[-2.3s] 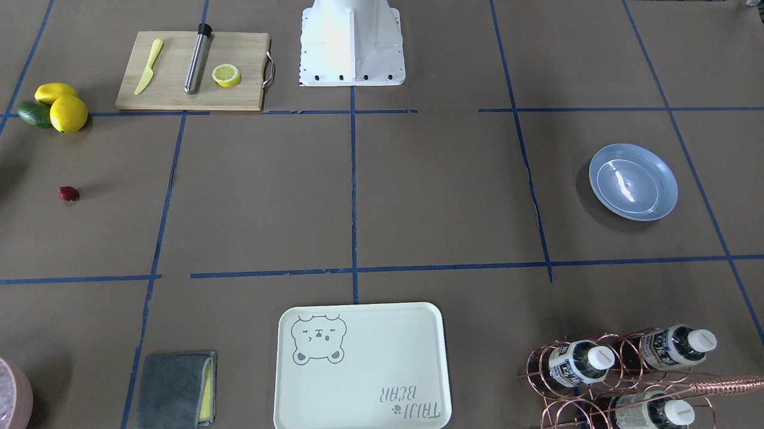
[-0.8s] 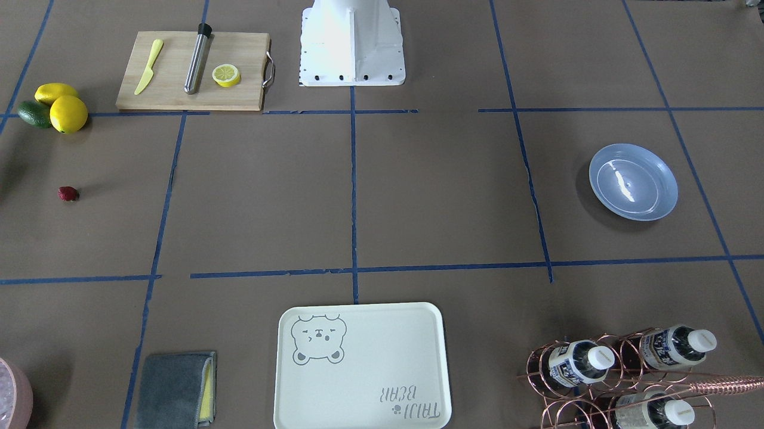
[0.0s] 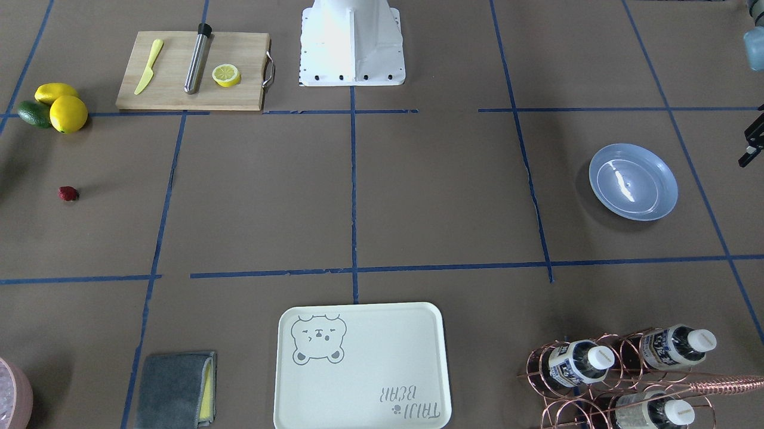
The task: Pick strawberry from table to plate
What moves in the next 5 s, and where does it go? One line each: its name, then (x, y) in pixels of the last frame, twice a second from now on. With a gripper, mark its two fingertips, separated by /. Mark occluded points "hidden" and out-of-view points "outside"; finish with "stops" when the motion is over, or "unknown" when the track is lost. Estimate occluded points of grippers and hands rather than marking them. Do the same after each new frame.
blue plate: (633, 182) (633, 182) (633, 182) (626, 181) (612, 178) (594, 175) (516, 176) (437, 178) (358, 179) stops
robot's left gripper: outside/(741, 167) (734, 185)/(710, 178) (699, 186)/(678, 179) (682, 187)/(662, 181) (663, 187)/(662, 187) (620, 183)/(618, 183) (497, 189)/(495, 188) (411, 183)/(409, 183) (402, 182)/(401, 181) (403, 180)/(389, 177) (457, 191)/(417, 179)

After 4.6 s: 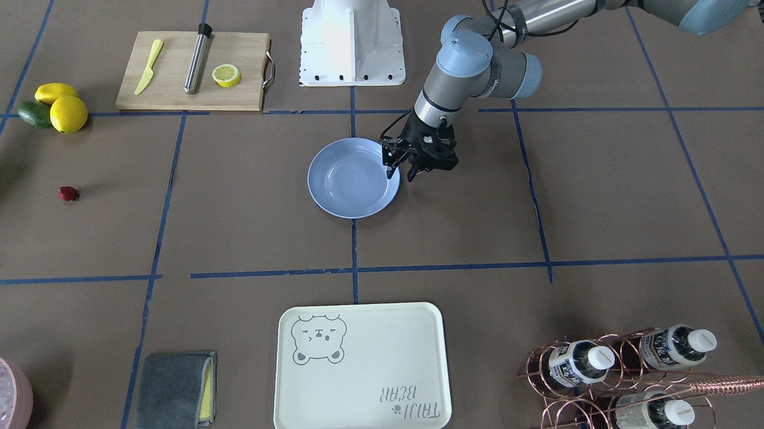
red strawberry: (68, 193) (68, 193) (68, 193) (68, 193) (68, 193) (68, 193) (68, 193) (68, 193) (68, 193) (73, 191) (93, 188)
robot's left gripper: (406, 179)/(387, 176) (491, 199)/(447, 186) (757, 240)/(692, 221) outside outside stops
robot's right gripper: outside outside outside (75, 162)/(22, 178) (109, 157)/(58, 169) (103, 172)/(55, 182) (89, 179)/(44, 189) (80, 188)/(42, 196) (80, 189)/(43, 197) (74, 192)/(54, 197) (99, 184)/(85, 188)

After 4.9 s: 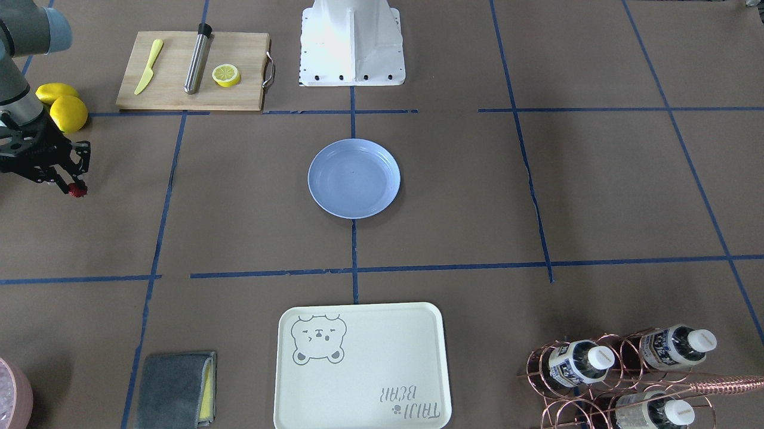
red strawberry: (78, 189) (177, 178) (277, 167) (329, 166) (340, 173) (350, 180) (347, 183) stops
robot's right gripper: (90, 186)/(77, 189) (189, 185)/(176, 188) (303, 165)/(291, 167) (359, 168)/(348, 168) (360, 176)/(349, 176) (357, 181)/(346, 181) (365, 178)/(341, 178) (352, 185)/(307, 187) (179, 206)/(120, 220) outside outside

